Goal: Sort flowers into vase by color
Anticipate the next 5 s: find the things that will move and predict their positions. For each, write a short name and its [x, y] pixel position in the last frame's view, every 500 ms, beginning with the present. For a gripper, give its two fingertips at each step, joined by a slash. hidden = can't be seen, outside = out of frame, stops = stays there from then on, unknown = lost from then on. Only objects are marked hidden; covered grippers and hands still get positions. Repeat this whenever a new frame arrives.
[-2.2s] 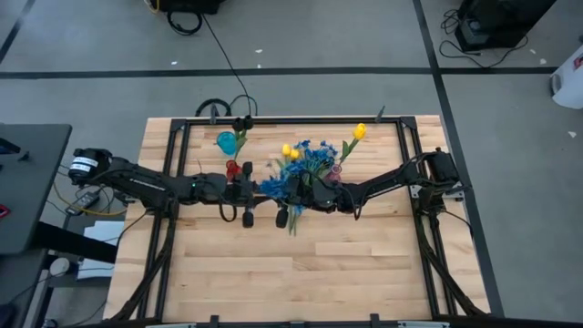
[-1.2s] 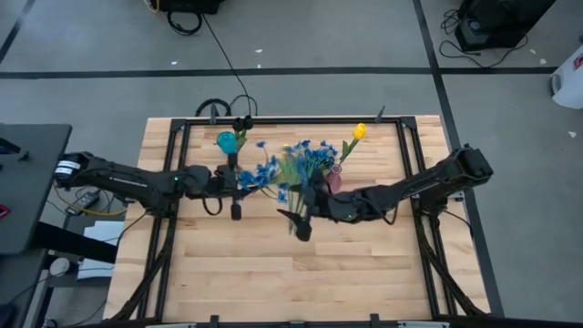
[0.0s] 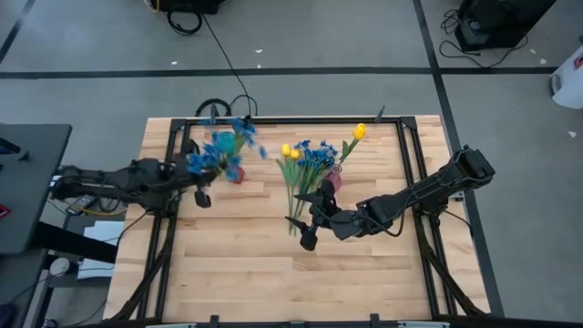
blue flower sprig: [227, 154] [209, 130] [209, 117] [215, 102] [218, 108] [221, 114] [224, 119] stops
robot's left gripper: [227, 163]/[228, 166] [212, 142]/[213, 144] [213, 127]/[214, 129] [221, 113]/[222, 114] [223, 120]/[224, 121] [224, 130]/[225, 131] [227, 134]/[228, 136] stops

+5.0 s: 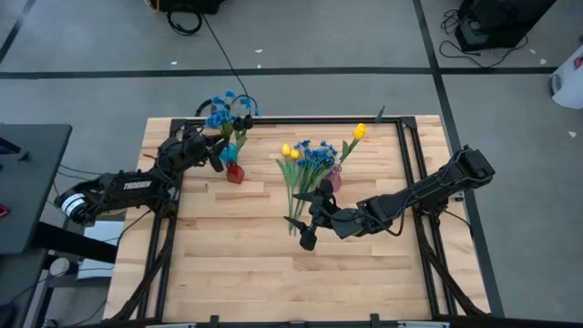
robot's left gripper: [226, 134]/[230, 139] [228, 135]/[232, 139] [229, 136]/[233, 141] [226, 133]/[230, 138] [225, 135]/[229, 139] [214, 132]/[219, 137] [214, 135]/[218, 140] [219, 147]/[223, 152] [219, 159]/[223, 165] [227, 176]/[228, 183] [240, 192]/[241, 200]

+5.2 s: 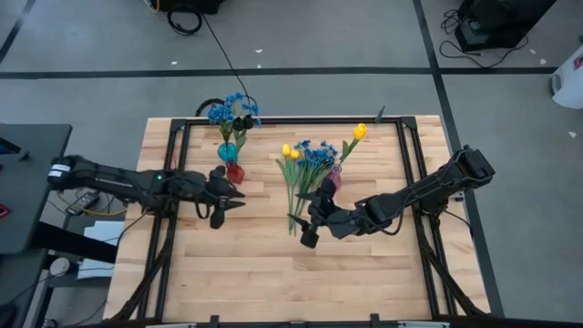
robot's left gripper: [245, 197]/[245, 204] [259, 201]/[259, 208] [263, 201]/[263, 208] [267, 194]/[268, 200] [275, 189]/[278, 196] [286, 198]/[289, 203] [302, 196]/[304, 199] [299, 188]/[305, 195] [296, 185]/[303, 194] [290, 184]/[296, 190] [290, 184]/[295, 190]
robot's right gripper: [289, 214]/[297, 196] [295, 212]/[301, 196] [293, 206]/[299, 193] [314, 185]/[319, 172] [323, 192]/[324, 178] [326, 198]/[327, 184] [332, 211]/[331, 197] [334, 214]/[333, 200] stops

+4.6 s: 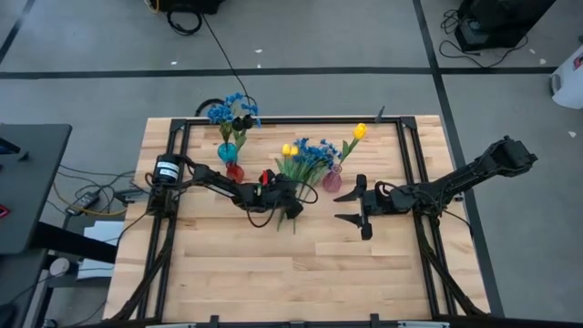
blue flower sprig: [302, 173] [302, 173] [302, 174] [298, 167] [292, 160] [289, 159] [296, 171] [305, 188] [313, 203] [317, 205] [318, 207]
robot's left gripper: [290, 184]/[296, 191] [290, 184]/[295, 189] [291, 182]/[292, 183] [282, 173]/[284, 174] [279, 167]/[280, 168] [269, 167]/[270, 169] [276, 183]/[277, 185] [288, 197]/[289, 200] [300, 212]/[300, 215] [305, 215]/[306, 217] [300, 215]/[301, 217]
robot's right gripper: [334, 215]/[334, 201] [334, 215]/[334, 201] [334, 215]/[334, 201] [334, 215]/[334, 201] [335, 216]/[334, 202] [335, 216]/[334, 202] [326, 215]/[325, 197] [315, 221]/[313, 202] [304, 224]/[303, 203] [303, 219]/[303, 204] [303, 214]/[303, 202]

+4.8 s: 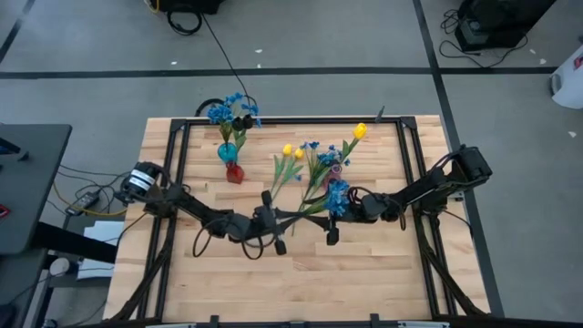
blue flower sprig: [317, 206] [319, 210] [319, 210] [318, 209] [317, 209] [316, 209] [317, 208] [318, 208] [316, 205] [315, 200] [308, 194]
robot's left gripper: [301, 214]/[302, 216] [303, 216]/[304, 218] [304, 216]/[305, 218] [303, 212]/[304, 218] [299, 209]/[302, 220] [299, 204]/[305, 221] [302, 201]/[307, 215] [304, 205]/[307, 213] [306, 209]/[307, 210] [306, 208]/[306, 209] [298, 202]/[299, 204]
robot's right gripper: [303, 214]/[303, 202] [304, 220]/[303, 207] [304, 219]/[303, 209] [303, 214]/[303, 209] [303, 213]/[303, 209] [302, 211]/[302, 207] [302, 211]/[302, 207] [302, 213]/[302, 209] [302, 215]/[302, 208] [304, 221]/[304, 202] [314, 217]/[315, 197]

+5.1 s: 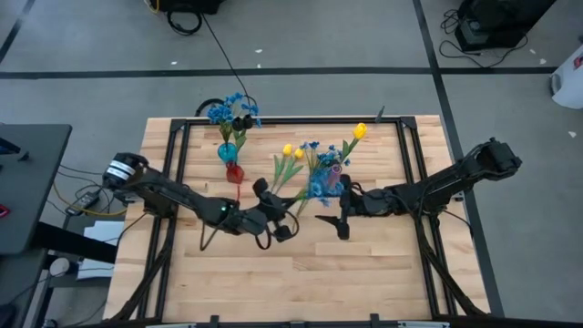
blue flower sprig: [230, 123] [230, 123] [230, 123] [230, 123] [230, 123] [230, 123] [232, 123] [232, 122] [229, 123] [229, 128] [232, 135]
blue flower sprig: [307, 193] [277, 182] [232, 167] [204, 146] [206, 130] [212, 125] [217, 125] [222, 126] stops
robot's left gripper: [295, 199]/[296, 201] [267, 182]/[268, 184] [240, 171]/[242, 172] [219, 148]/[221, 149] [218, 131]/[220, 132] [222, 129]/[223, 130] [225, 128]/[226, 129] [230, 135]/[232, 136] [231, 139]/[233, 140] [233, 140]/[238, 144] [234, 144]/[239, 148]
robot's right gripper: [315, 216]/[317, 196] [315, 215]/[317, 196] [315, 215]/[317, 196] [315, 214]/[317, 195] [315, 202]/[318, 182] [317, 199]/[320, 179] [317, 197]/[320, 179] [317, 197]/[321, 179] stops

